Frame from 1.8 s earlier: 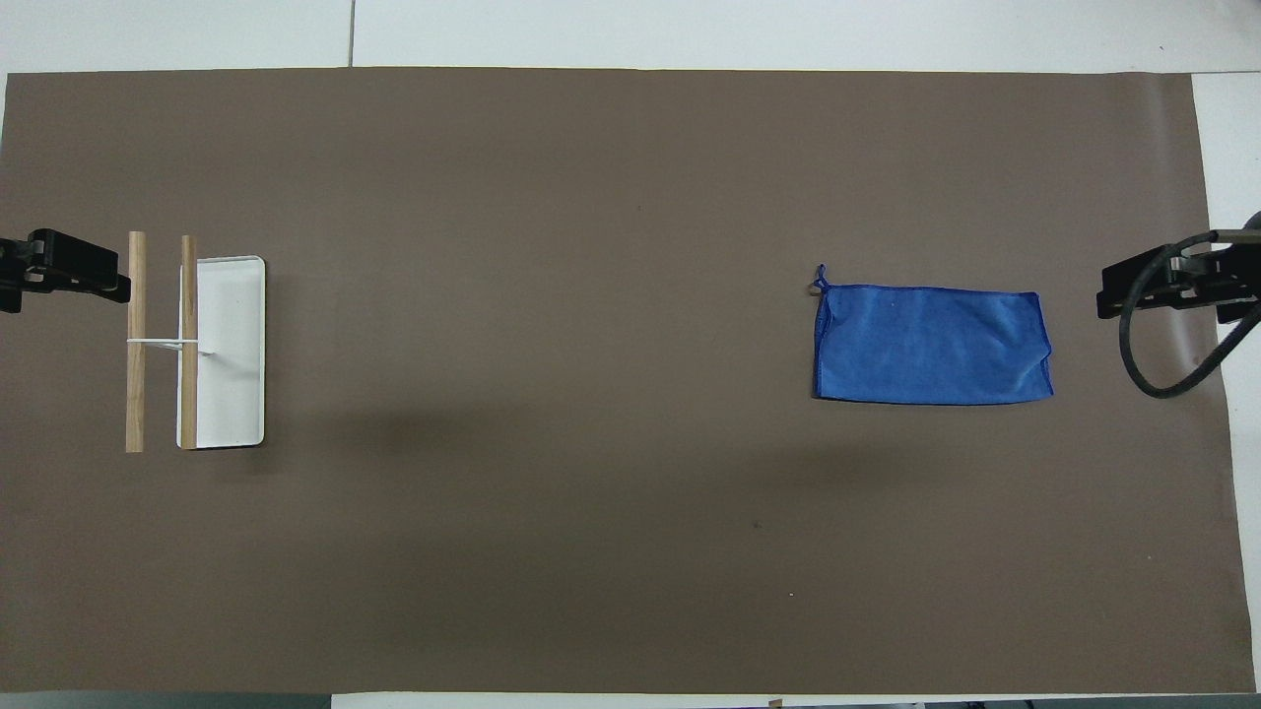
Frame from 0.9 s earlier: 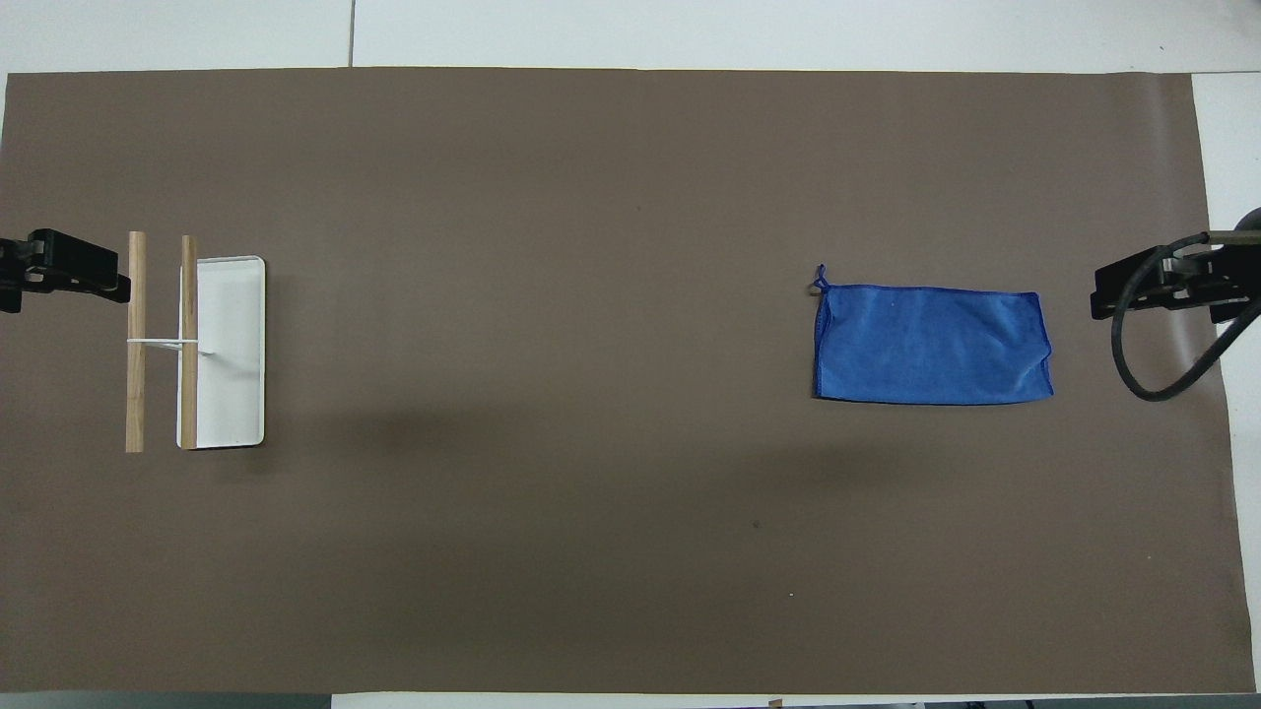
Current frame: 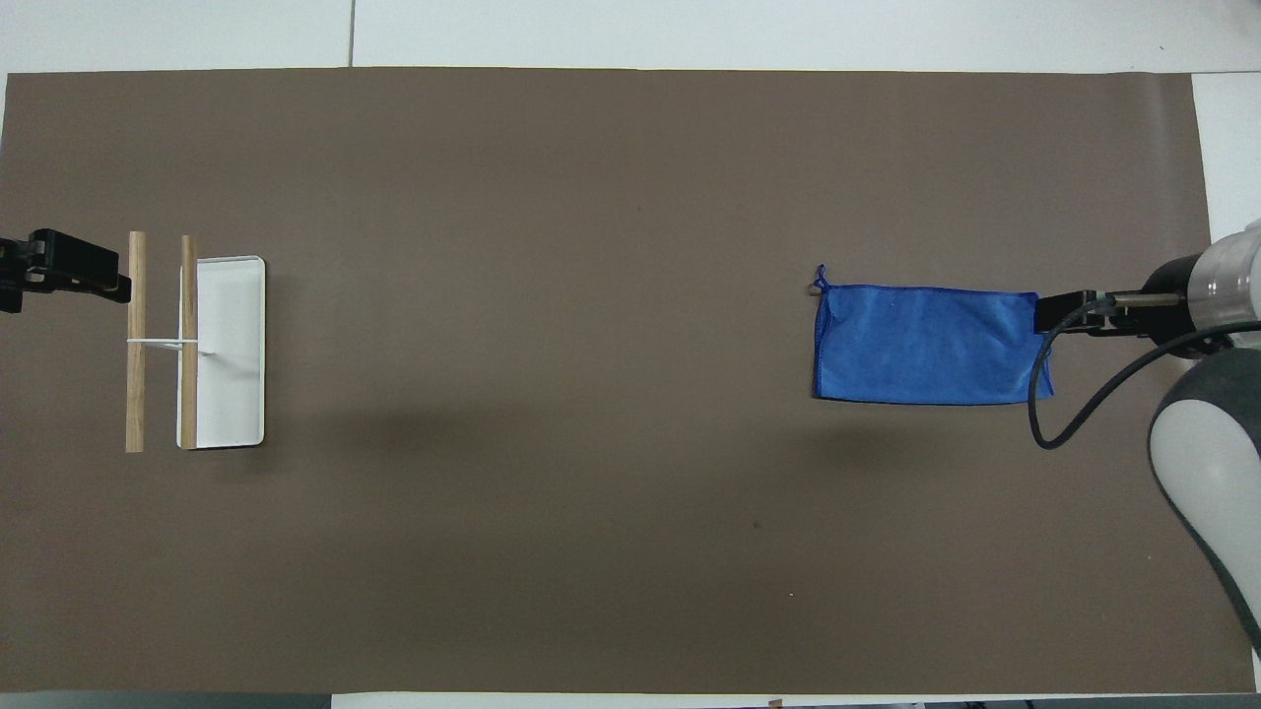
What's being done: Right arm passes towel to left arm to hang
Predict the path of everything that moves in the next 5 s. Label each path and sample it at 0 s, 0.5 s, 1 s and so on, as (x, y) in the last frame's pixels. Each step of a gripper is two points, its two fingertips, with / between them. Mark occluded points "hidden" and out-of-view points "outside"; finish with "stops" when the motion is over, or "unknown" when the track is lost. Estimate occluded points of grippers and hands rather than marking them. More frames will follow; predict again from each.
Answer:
robot's right gripper: (1134, 326)/(1038, 323) (1061, 316)/(982, 324) (1036, 322)/(964, 330) (1011, 331)/(942, 341) (978, 334)/(957, 338) (968, 335)/(967, 335) (995, 313)/(951, 319) (1000, 331)/(933, 337) (994, 334)/(935, 342) (975, 333)/(948, 337) (964, 322)/(960, 323)

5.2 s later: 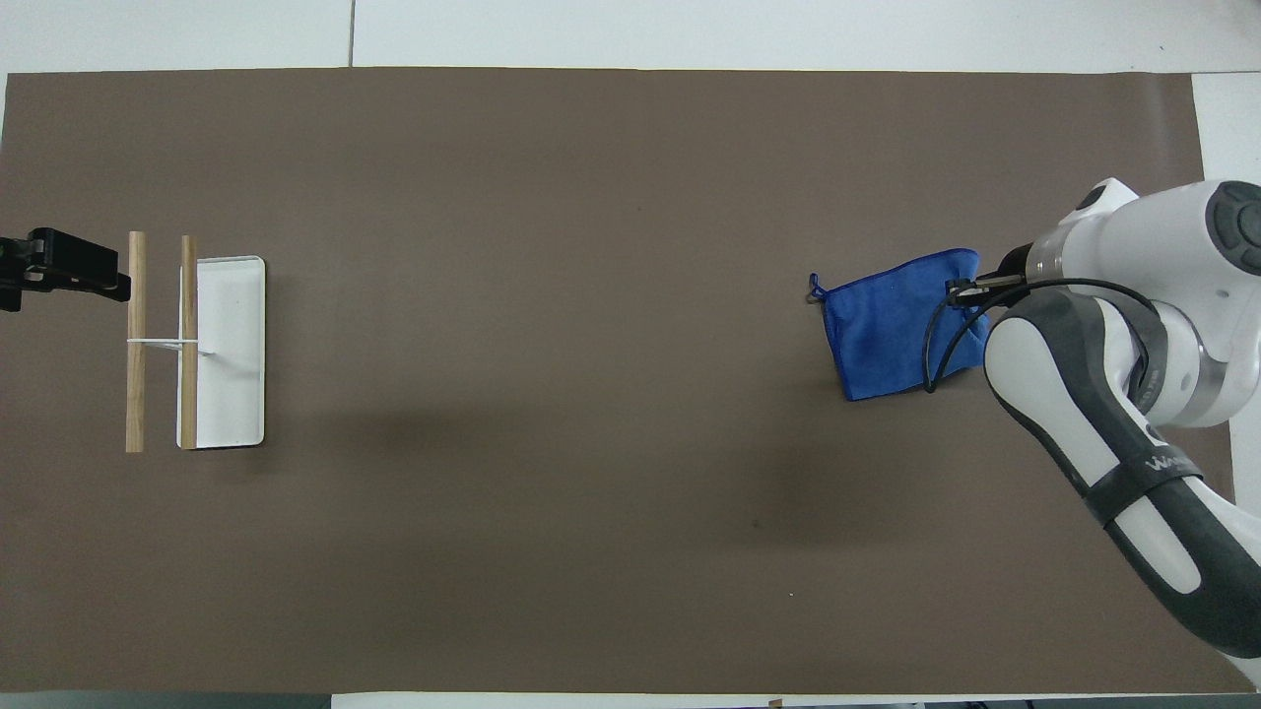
blue towel: (902, 321) (848, 229) (689, 182) (546, 182) (469, 197) (465, 201) (471, 205) (473, 199) (468, 200) (412, 247) (330, 245)
robot's left gripper: (118, 288)/(15, 299) (119, 287)/(16, 298) (161, 272)/(59, 283) (297, 260)/(217, 303) (399, 220)/(371, 307) (416, 191)/(422, 283) (443, 187)/(458, 261) (450, 211)/(451, 213) (427, 202)/(427, 204) (355, 205)/(355, 207) (242, 221)/(242, 223)
robot's right gripper: (956, 298)/(952, 298) (857, 209)/(853, 208) (697, 147)/(693, 143) (576, 129)/(575, 123) (499, 158)/(499, 151) (495, 163)/(494, 157) (497, 168)/(497, 162) (501, 169)/(500, 163) (512, 167)/(509, 149) (647, 164)/(623, 87) (831, 193)/(790, 139)

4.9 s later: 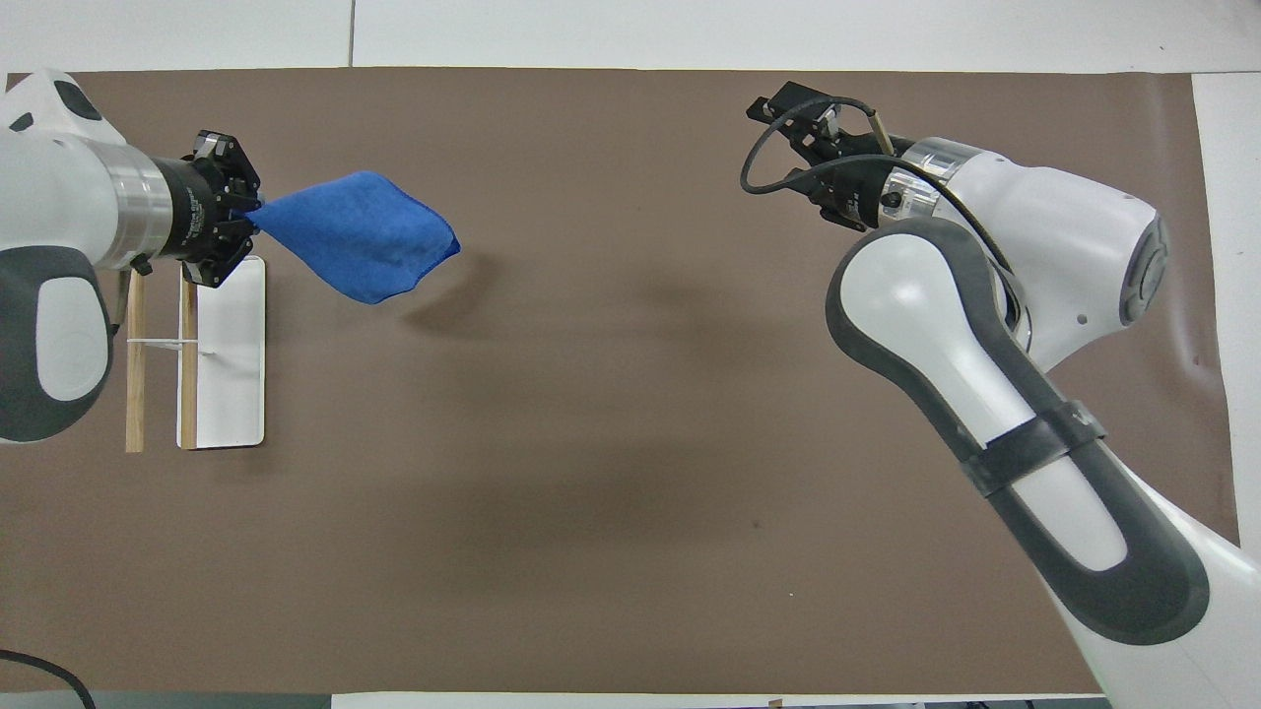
blue towel: (361, 234) (257, 270) (174, 284) (151, 285) (155, 293) (160, 299) (177, 297) (187, 295) stops
robot's left gripper: (272, 209)/(272, 211) (165, 251)/(165, 253) (51, 254)/(52, 256) (14, 268)/(15, 270) (38, 320)/(38, 322) (42, 345)/(42, 347) (70, 339)/(72, 364) (39, 223)/(44, 309) (201, 195)/(152, 261) (204, 231)/(118, 272) (78, 283)/outside
robot's right gripper: (785, 175)/(752, 111) (966, 242)/(899, 216) (1097, 258)/(1004, 245) (1229, 291)/(1113, 275) (1212, 280)/(1099, 274) (1233, 279)/(1116, 279) stops

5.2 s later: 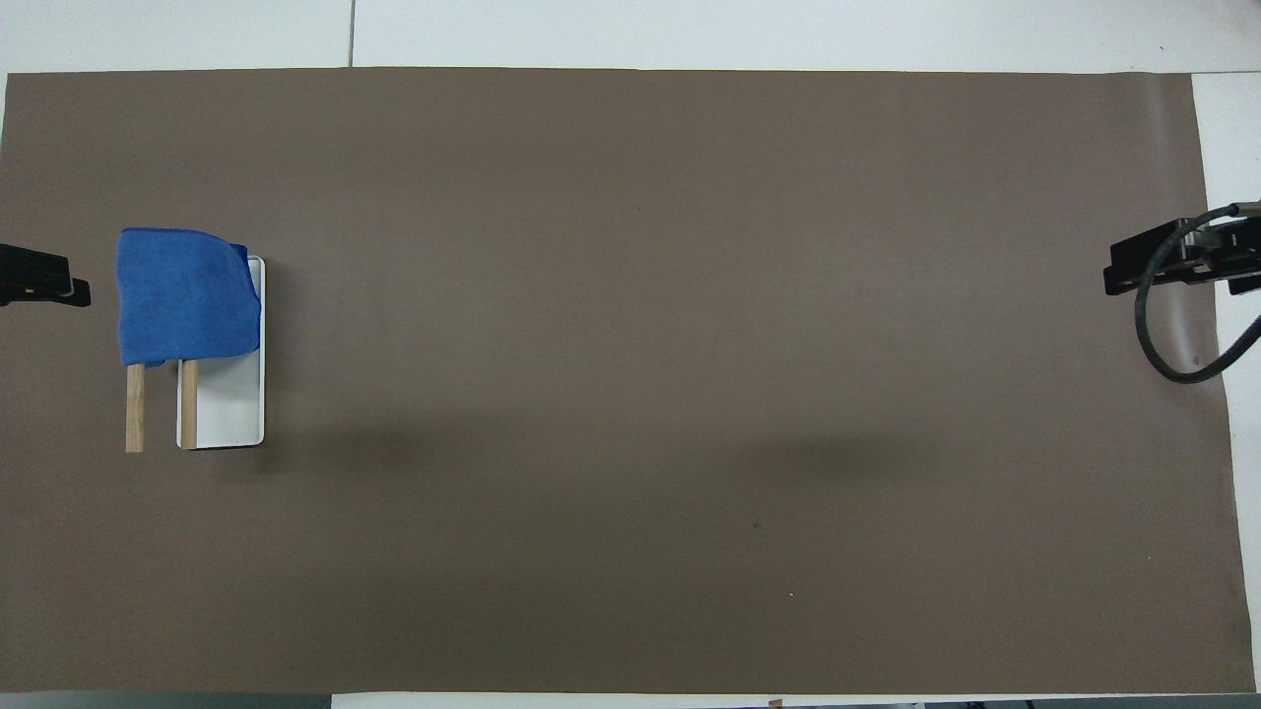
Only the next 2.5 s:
robot's left gripper: (76, 293)/outside (94, 316)/outside (77, 301)/outside (84, 281)/outside stops

